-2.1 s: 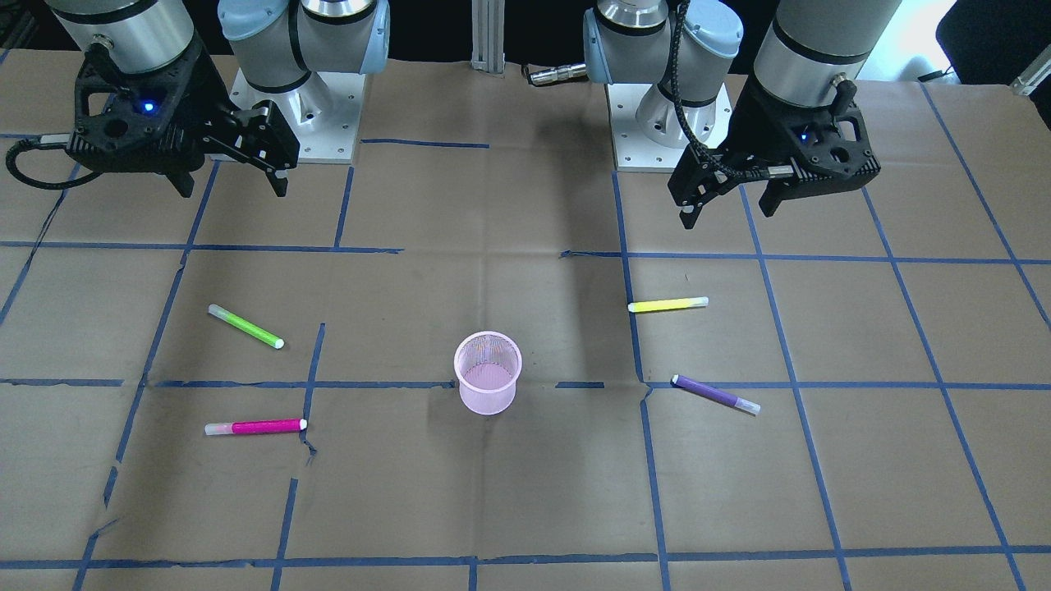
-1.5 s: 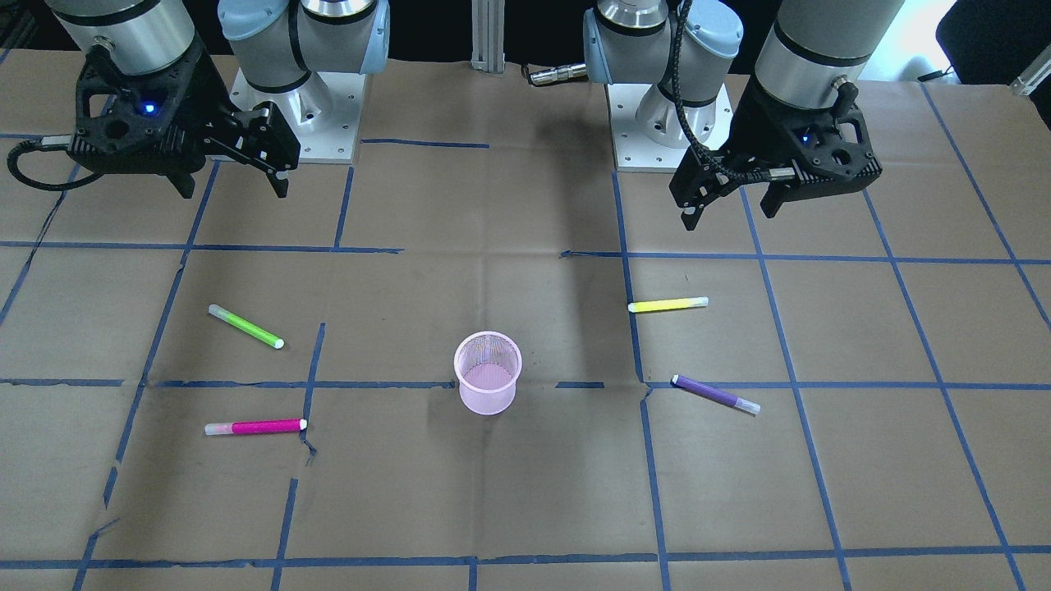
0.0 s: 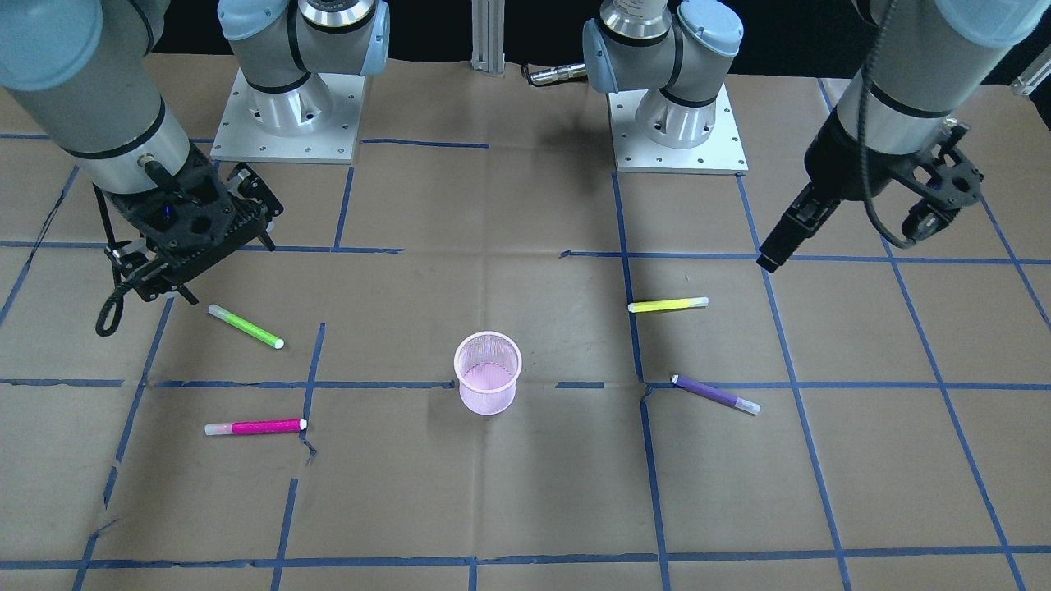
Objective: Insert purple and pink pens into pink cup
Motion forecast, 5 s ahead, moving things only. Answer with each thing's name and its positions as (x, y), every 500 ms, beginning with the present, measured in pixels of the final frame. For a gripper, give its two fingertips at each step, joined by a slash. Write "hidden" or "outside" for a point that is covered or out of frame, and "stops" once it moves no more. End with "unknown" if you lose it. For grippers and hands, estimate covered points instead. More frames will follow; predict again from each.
robot's left gripper: (807, 224)/(770, 271) (800, 267)/(808, 330) (765, 302)/(766, 365) (738, 341)/(732, 399) (717, 357)/(710, 410) (706, 357)/(698, 409) (703, 358)/(695, 409) (704, 360)/(696, 409) (702, 372)/(697, 405) (698, 382)/(696, 398) (698, 387)/(697, 394)
robot's right gripper: (267, 249)/(197, 298) (269, 282)/(225, 341) (249, 331)/(227, 392) (249, 347)/(240, 407) (267, 368)/(255, 428) (284, 394)/(272, 451) (287, 398)/(275, 451) (283, 410)/(276, 442) (282, 414)/(276, 441) (281, 422)/(278, 433) (274, 424)/(271, 436)

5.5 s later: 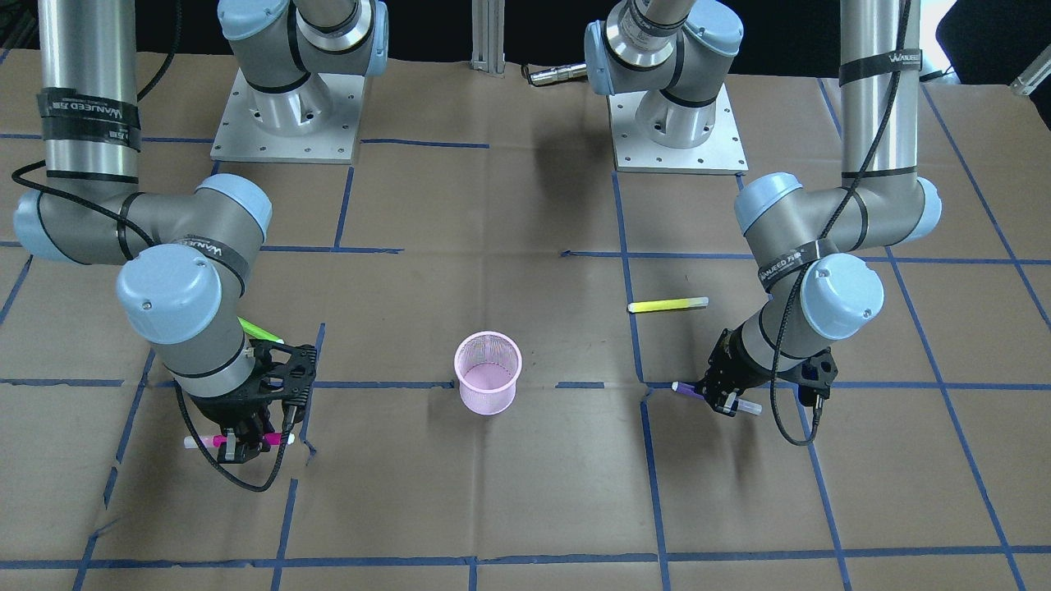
pink pen: (240, 440) (288, 439) (371, 418) (459, 394) (515, 376) (512, 366) (510, 356) (503, 360) (492, 370) stops
purple pen: (718, 397) (718, 397) (718, 397) (718, 397) (719, 398) (724, 398) (728, 399) (752, 365) (778, 320) (801, 287) (802, 277)
robot's left gripper: (700, 391)/(700, 391) (699, 390)/(699, 392) (700, 383)/(698, 401) (701, 384)/(698, 403) (702, 386)/(700, 403) (702, 391)/(701, 400) (711, 391)/(710, 401) (726, 359)/(726, 369) (745, 314)/(745, 325) (782, 272)/(781, 283) (780, 270)/(779, 281)
robot's right gripper: (268, 437)/(265, 450) (315, 437)/(310, 450) (404, 407)/(399, 421) (522, 380)/(520, 393) (538, 356)/(536, 368) (535, 346)/(533, 357) (534, 341)/(532, 352) (530, 341)/(528, 352) (525, 342)/(521, 359) (520, 329)/(506, 375) (465, 326)/(435, 387)

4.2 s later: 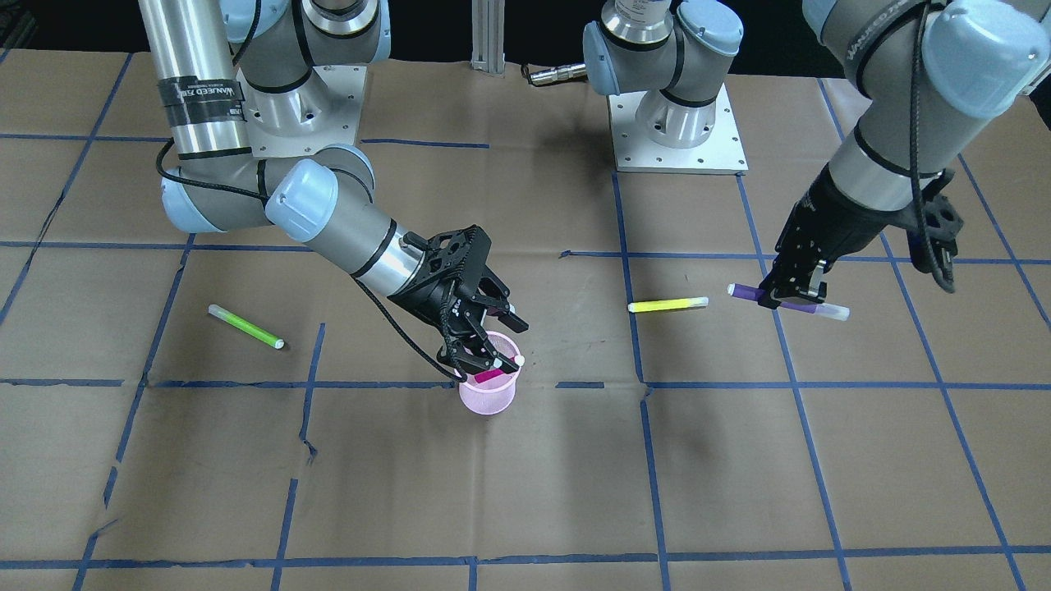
purple pen: (788, 302) (809, 277) (795, 280) (777, 287) (703, 305) (625, 337) (548, 382) (499, 394) (471, 378) (443, 363) (448, 363)
robot's left gripper: (762, 298)/(762, 309) (786, 266)/(786, 277) (771, 272)/(770, 284) (757, 278)/(757, 289) (697, 289)/(696, 299) (601, 328)/(599, 338) (498, 390)/(496, 402) (453, 386)/(454, 398) (454, 374)/(457, 385) (425, 359)/(428, 370) (421, 349)/(423, 360)
robot's right gripper: (525, 336)/(518, 365) (506, 329)/(485, 384) (425, 319)/(388, 379) (328, 261)/(258, 306) (270, 216)/(182, 227) (264, 170)/(178, 164) (278, 172)/(195, 167) (281, 186)/(199, 182) stops

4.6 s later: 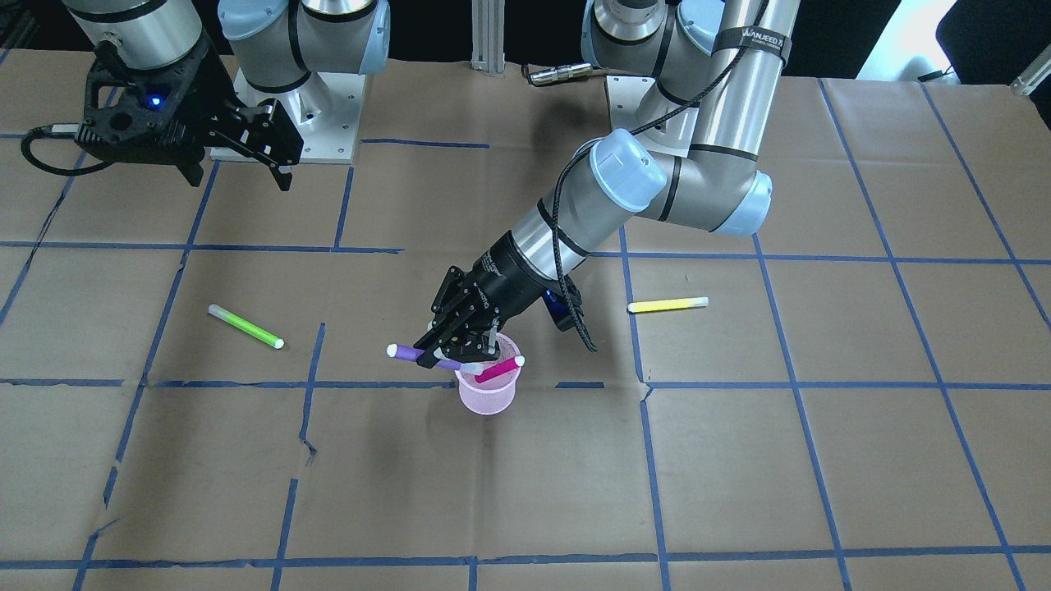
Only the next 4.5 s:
purple pen: (437, 360) (451, 364) (466, 368) (478, 371) stops
robot's left gripper: (420, 355)/(422, 366) (424, 347)/(427, 358) (433, 343)/(436, 353) (432, 329)/(444, 365) (454, 320)/(474, 373) (524, 299)/(529, 342) (638, 260)/(626, 301) (707, 256)/(663, 294) (721, 262)/(654, 283) (731, 241)/(655, 248)

